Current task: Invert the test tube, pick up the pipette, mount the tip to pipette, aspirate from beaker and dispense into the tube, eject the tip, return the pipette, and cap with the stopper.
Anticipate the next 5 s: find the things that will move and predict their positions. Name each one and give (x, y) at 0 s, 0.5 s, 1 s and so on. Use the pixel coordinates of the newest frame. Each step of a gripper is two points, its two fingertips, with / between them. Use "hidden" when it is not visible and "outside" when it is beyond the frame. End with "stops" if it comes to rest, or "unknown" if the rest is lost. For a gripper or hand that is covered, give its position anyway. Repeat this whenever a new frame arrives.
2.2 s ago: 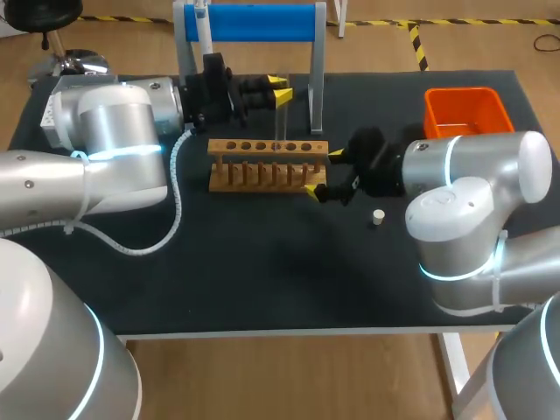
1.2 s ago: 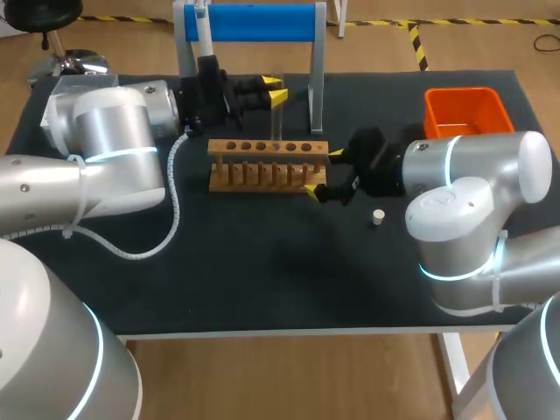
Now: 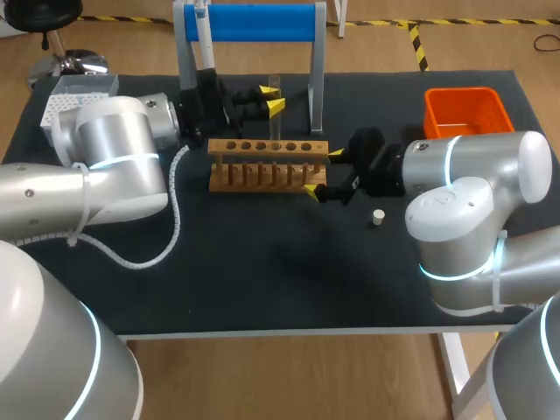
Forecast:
glass test tube: (275, 115) (277, 116) (277, 120) (276, 123) (275, 126) (275, 129) (275, 132) stops
robot's left gripper: (281, 93)/(284, 100) (285, 96)/(288, 102) (284, 98)/(287, 104) (283, 103)/(286, 108) (283, 106)/(286, 112) (282, 109)/(285, 114) (281, 112)/(284, 118) (277, 105)/(289, 125) (258, 94)/(274, 119) (219, 96)/(236, 120) (212, 94)/(229, 118)

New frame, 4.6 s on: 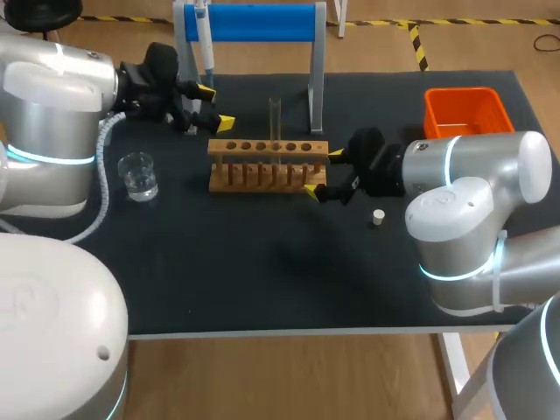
robot's left gripper: (215, 96)/(233, 119) (199, 93)/(219, 115) (104, 107)/(137, 120) (43, 124)/(85, 132) (39, 121)/(82, 127) (46, 113)/(87, 118) (51, 108)/(91, 113) (52, 105)/(91, 110) (59, 101)/(91, 105) (68, 99)/(86, 102) (69, 98)/(86, 100)

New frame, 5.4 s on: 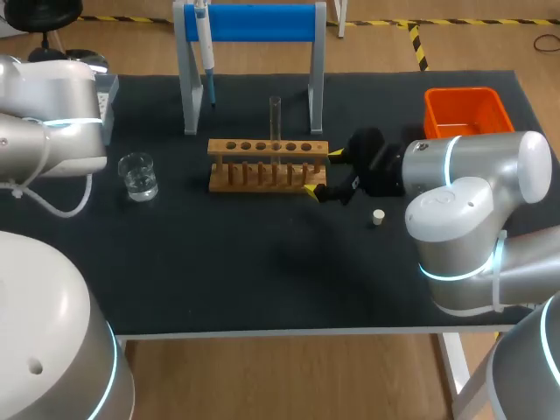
robot's left gripper: (70, 98)/(86, 100) (72, 97)/(86, 99) (72, 96)/(87, 97) (75, 97)/(89, 99) (74, 96)/(88, 98) (74, 96)/(88, 98) (77, 96)/(86, 98) (80, 97)/(83, 97) (80, 92)/(83, 92) (74, 79)/(77, 80) (77, 65)/(80, 65)

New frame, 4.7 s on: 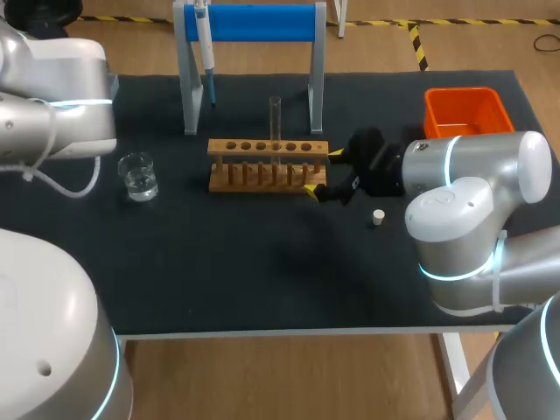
blue pipette tip: hidden hidden (159, 75) (140, 73) (172, 86) (221, 99) (248, 108) (256, 111) stops
robot's left gripper: (72, 74)/(75, 74) (103, 55)/(106, 56) (161, 61)/(163, 62) (141, 58)/(144, 60) (174, 70)/(176, 73) (229, 83)/(230, 85) (259, 92)/(260, 94) (265, 92)/(266, 94) stops
robot's right gripper: (305, 188)/(325, 161) (305, 188)/(325, 161) (305, 188)/(325, 161) (305, 188)/(325, 161) (305, 188)/(325, 161) (305, 188)/(325, 161) (305, 188)/(325, 161) (305, 188)/(325, 161) (307, 190)/(327, 163) (323, 199)/(333, 166) (347, 194)/(344, 156)

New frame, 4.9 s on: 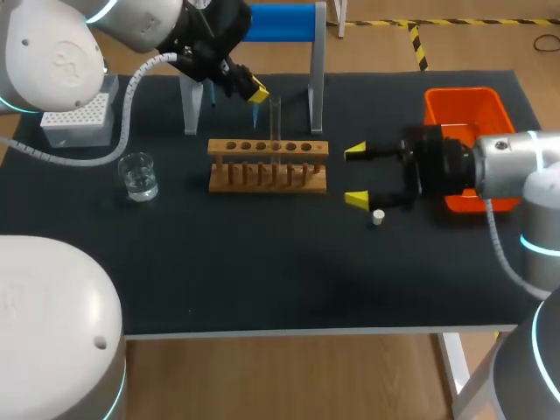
blue pipette tip: (255, 111) (255, 111) (255, 111) (255, 111) (255, 111) (255, 111) (255, 111) (255, 111) (255, 112) (261, 115) (266, 118)
robot's right gripper: (342, 196)/(341, 158) (342, 181)/(334, 146) (314, 167)/(307, 132) (288, 156)/(282, 121) (271, 143)/(267, 109) (256, 131)/(253, 97) (247, 124)/(244, 92) (240, 118)/(238, 99) (237, 120)/(235, 104) (238, 114)/(238, 111) (248, 125)/(248, 123)

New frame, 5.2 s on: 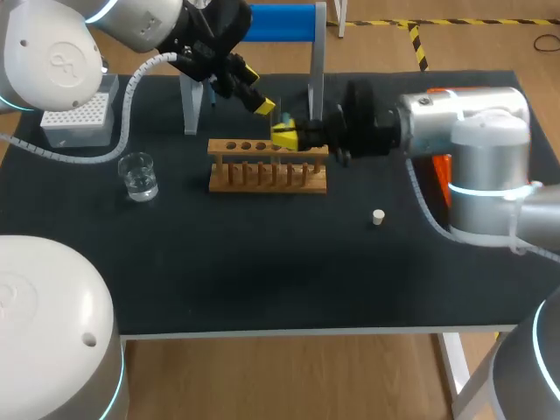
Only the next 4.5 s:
blue pipette tip: (285, 130) (360, 157) (422, 181) (443, 191) stops
robot's left gripper: (259, 83)/(271, 105) (256, 78)/(274, 110) (256, 78)/(274, 110) (256, 78)/(274, 110) (256, 78)/(274, 110) (230, 77)/(251, 106) (172, 72)/(199, 98) (151, 64)/(188, 84) (143, 58)/(185, 73) (148, 52)/(191, 64)
robot's right gripper: (267, 136)/(266, 134) (338, 163)/(337, 160) (400, 187)/(399, 184) (426, 198)/(426, 196) stops

